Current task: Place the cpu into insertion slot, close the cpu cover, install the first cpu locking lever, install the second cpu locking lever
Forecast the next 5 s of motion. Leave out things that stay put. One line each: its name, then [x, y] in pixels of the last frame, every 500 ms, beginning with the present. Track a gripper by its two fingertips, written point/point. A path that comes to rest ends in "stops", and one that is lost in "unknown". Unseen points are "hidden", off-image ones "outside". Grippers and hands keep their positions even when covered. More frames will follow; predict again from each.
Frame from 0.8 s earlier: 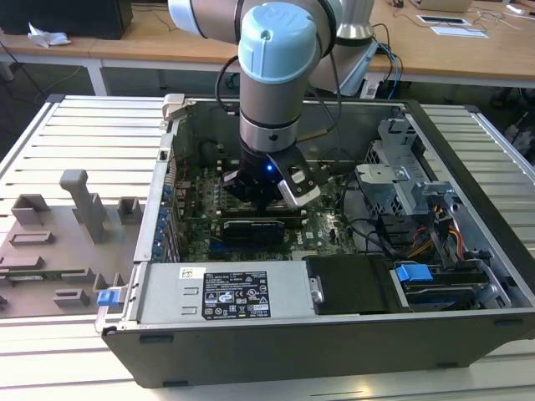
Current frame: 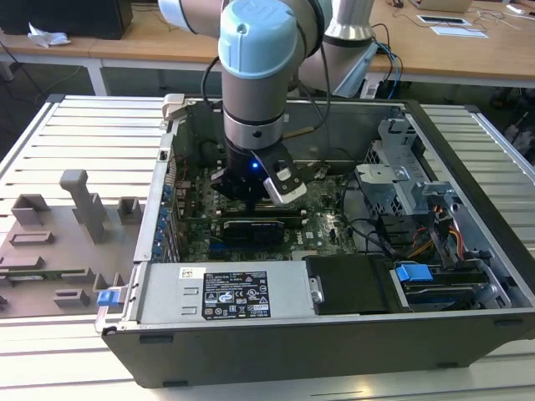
gripper: [250, 211]/[250, 211] [241, 210]/[241, 210] [240, 209]/[240, 209] [239, 206]/[239, 206] [239, 207]/[239, 207] [239, 205]/[239, 205] [245, 203]/[245, 203] [251, 201]/[251, 201] [258, 199]/[258, 199] [261, 195]/[260, 195] [261, 193]/[261, 193]

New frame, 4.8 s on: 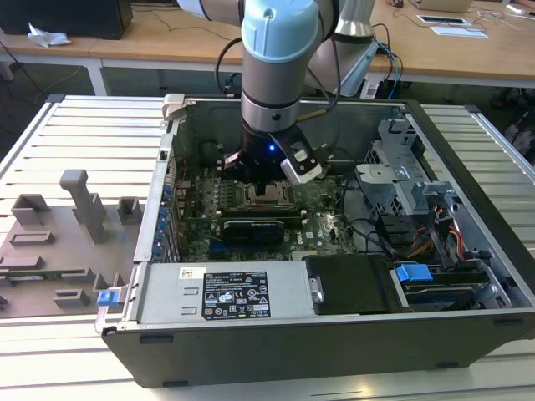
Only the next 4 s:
gripper: [261, 193]/[261, 193] [261, 191]/[261, 191] [262, 189]/[261, 189] [262, 186]/[262, 186] [263, 183]/[262, 183] [263, 180]/[263, 180] [263, 177]/[263, 177] [264, 173]/[264, 173] [264, 168]/[264, 168]

